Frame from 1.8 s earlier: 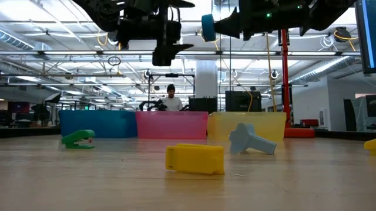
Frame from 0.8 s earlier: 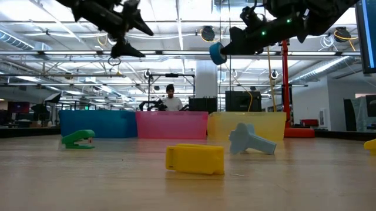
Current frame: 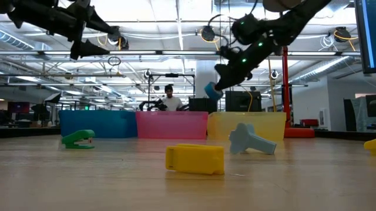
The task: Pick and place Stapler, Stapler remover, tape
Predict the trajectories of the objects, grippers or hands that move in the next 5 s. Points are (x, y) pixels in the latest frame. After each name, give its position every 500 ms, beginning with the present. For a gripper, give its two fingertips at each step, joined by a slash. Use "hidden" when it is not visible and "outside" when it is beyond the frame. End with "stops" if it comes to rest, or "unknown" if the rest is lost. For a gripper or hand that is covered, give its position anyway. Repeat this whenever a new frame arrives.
blue tape roll: (213, 91) (218, 110) hidden hidden hidden hidden hidden hidden hidden hidden hidden
robot's left gripper: (109, 52)/(116, 33) (105, 54)/(111, 36) (104, 54)/(111, 37) (105, 54)/(110, 37) (105, 54)/(111, 34) (106, 50)/(102, 26) (109, 52)/(99, 25) (105, 38)/(86, 4) (102, 28)/outside (100, 28)/outside (100, 34)/outside
robot's right gripper: (216, 88)/(218, 88) (225, 109)/(226, 108) (227, 116)/(229, 115) (226, 118)/(229, 117) (227, 118)/(231, 116) (222, 117)/(227, 114) (223, 93)/(228, 92) (227, 67)/(231, 71) (246, 65)/(248, 72) (261, 45)/(262, 54) (273, 49)/(272, 58)

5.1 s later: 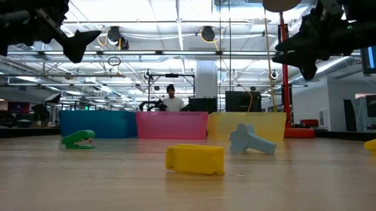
robot's left gripper: (101, 32)/outside (102, 36)/outside (77, 45)/outside (10, 60)/outside outside outside (76, 115)/(50, 115) (101, 111)/(84, 105) (102, 110)/(88, 103) (92, 145)/(76, 151) (92, 146)/(79, 151)
robot's right gripper: (273, 50)/(272, 59) (275, 59)/(274, 69) stops

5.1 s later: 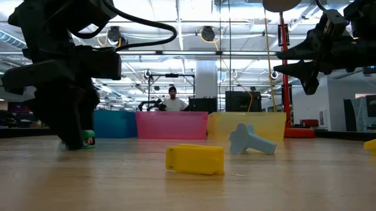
green stapler: (78, 139) (79, 139) (70, 133) (79, 115) (92, 94) (98, 92) hidden hidden hidden hidden hidden
robot's left gripper: (92, 146)/(80, 150) (89, 148)/(85, 148) (80, 143)/(78, 141) (112, 92)/(114, 89) (105, 81)/(108, 81) (104, 105)/(107, 106) (104, 121)/(107, 122) (105, 122)/(107, 123) (106, 121)/(111, 123) (87, 107)/(92, 106) (65, 80)/(71, 74)

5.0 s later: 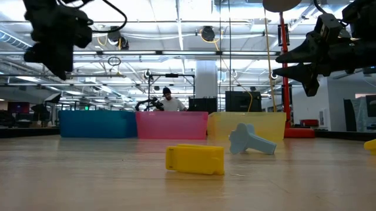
green stapler: hidden hidden hidden hidden hidden hidden hidden hidden hidden (49, 83) (85, 87)
robot's left gripper: (65, 80)/(71, 74) outside outside outside outside outside outside outside outside (60, 85)/(66, 83) (90, 97)/(94, 97)

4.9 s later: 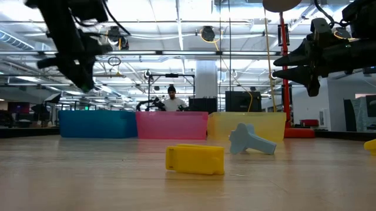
robot's left gripper: (88, 91)/(92, 90) (82, 118)/(85, 119) (81, 127)/(83, 128) (79, 127)/(82, 128) (71, 121)/(77, 123) (104, 83)/(114, 80) (134, 53)/(139, 41) (174, 36)/(168, 16) (205, 61)/(195, 37) (215, 101)/(198, 83) (208, 120)/(186, 110)

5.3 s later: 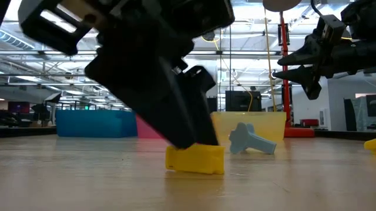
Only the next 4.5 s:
yellow stapler: (194, 159) (197, 158) (171, 142) (140, 89) (118, 74) (95, 96) hidden hidden hidden hidden
robot's left gripper: (211, 142)/(189, 140) (207, 167)/(184, 169) (183, 164)/(177, 164) (151, 82)/(151, 82) (109, 70)/(111, 71) (81, 103)/(83, 105) (77, 117)/(79, 118) (80, 123)/(82, 124) (79, 122)/(82, 124) (75, 121)/(82, 125)

